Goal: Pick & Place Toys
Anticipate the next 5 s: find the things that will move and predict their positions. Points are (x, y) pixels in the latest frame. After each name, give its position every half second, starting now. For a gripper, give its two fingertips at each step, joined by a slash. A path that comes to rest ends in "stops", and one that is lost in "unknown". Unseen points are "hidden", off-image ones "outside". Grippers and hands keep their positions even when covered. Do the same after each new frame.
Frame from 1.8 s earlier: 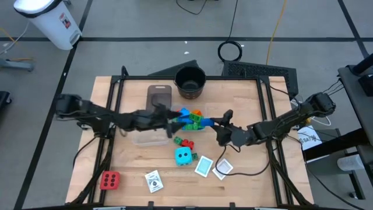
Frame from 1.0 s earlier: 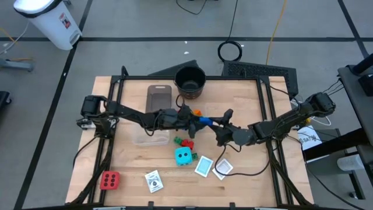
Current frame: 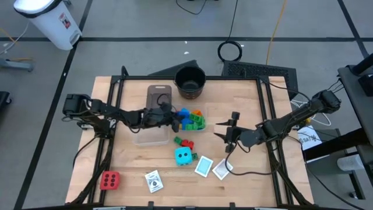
large turquoise die: (183, 156) (183, 156) (183, 156) (183, 156) (183, 156) hidden (169, 170) stops
robot's left gripper: (183, 114)/(185, 116) (180, 113)/(184, 118) (183, 121)/(185, 133) (184, 150)/(185, 163) (184, 156)/(184, 167) (169, 166)/(169, 177) (179, 143)/(180, 153) (178, 140)/(178, 144) (178, 142)/(178, 142) stops

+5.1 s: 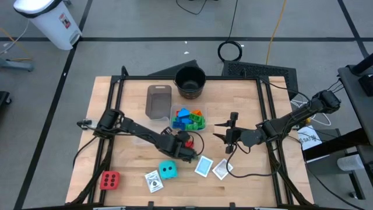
red toy brick: (187, 143) (188, 143) (191, 145) (195, 147) (198, 149) stops
empty clear plastic container: (151, 131) (150, 131) (149, 133) (147, 136) (146, 139) (146, 142) (147, 145) (148, 147) (148, 146) (149, 142) (150, 136)
robot's left gripper: (179, 140)/(179, 140) (177, 139)/(177, 139) (189, 151)/(189, 151) (188, 151)/(190, 156) (182, 145)/(189, 153) (183, 147)/(188, 156) (185, 146)/(188, 152) (163, 163)/(163, 163) (140, 174)/(141, 174) (130, 148)/(130, 148) (139, 147)/(139, 147)

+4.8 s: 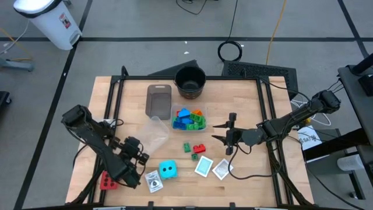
empty clear plastic container: (150, 136) (150, 136) (152, 130) (155, 127) stops
robot's left gripper: (134, 142)/(135, 142) (150, 162)/(150, 162) (141, 145)/(141, 145) (139, 141)/(139, 142) (163, 146)/(164, 147) (183, 139)/(189, 145) (184, 144)/(190, 149) (188, 145)/(193, 153) (189, 143)/(192, 151) (190, 142)/(193, 153) (192, 146)/(193, 153)

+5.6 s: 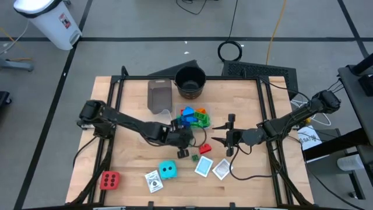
green toy brick: hidden hidden hidden hidden (196, 140) (195, 141) (194, 143) (194, 134) (194, 123) (194, 119) (193, 119)
robot's left gripper: (190, 136)/(191, 139) (191, 136)/(192, 139) (185, 136)/(191, 144) (188, 134)/(193, 140) (191, 136)/(192, 137) (192, 141)/(192, 141) (191, 142)/(191, 143) (188, 123)/(188, 123) (186, 114)/(188, 117) (184, 113)/(191, 121) (184, 112)/(191, 119)
robot's right gripper: (212, 136)/(213, 129) (212, 136)/(213, 129) (212, 136)/(213, 129) (212, 136)/(213, 129) (212, 136)/(213, 129) (212, 136)/(213, 129) (212, 136)/(213, 129) (212, 136)/(213, 129) (212, 136)/(213, 129) (214, 147)/(213, 137) (200, 144)/(199, 133)

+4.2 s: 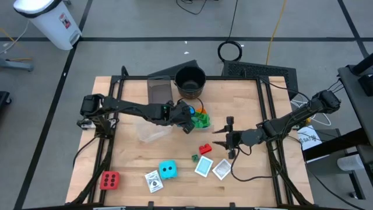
red toy brick: (205, 149) (205, 149) (205, 149) (205, 149) (205, 149) (205, 149) (205, 149) (205, 149) (204, 141) (204, 122) (204, 110)
robot's left gripper: (185, 112)/(190, 118) (183, 112)/(191, 119) (184, 112)/(191, 119) (184, 113)/(191, 120) (187, 120)/(191, 131) (177, 134)/(180, 144) (164, 131)/(169, 139) (165, 128)/(170, 136) (166, 127)/(171, 135) (167, 124)/(172, 132) (167, 123)/(172, 131)
robot's right gripper: (213, 140)/(213, 132) (212, 144)/(211, 133) (196, 138)/(196, 127) (196, 124)/(197, 115) (204, 137)/(203, 127) (210, 155)/(207, 145) (207, 151)/(205, 142) (206, 153)/(204, 146) (204, 147)/(203, 142) (205, 114)/(206, 108) (204, 111)/(204, 105)

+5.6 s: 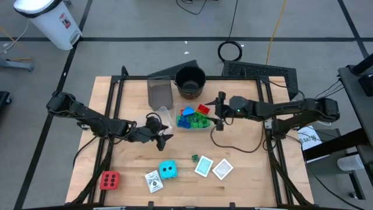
small dark green brick: (195, 158) (195, 158) (195, 158) (195, 157) (195, 156) (193, 146) (189, 129) (184, 119) (181, 111) stops
robot's left gripper: (169, 127)/(174, 135) (176, 131)/(178, 141) stops
robot's right gripper: (203, 114)/(204, 103) (204, 147)/(201, 136) (194, 164)/(191, 153) (196, 160)/(193, 151) (195, 158)/(194, 154) (194, 154)/(193, 150) (191, 120)/(191, 116) (192, 109)/(194, 103) (198, 129)/(198, 118) (229, 169)/(224, 160) (229, 175)/(221, 163)

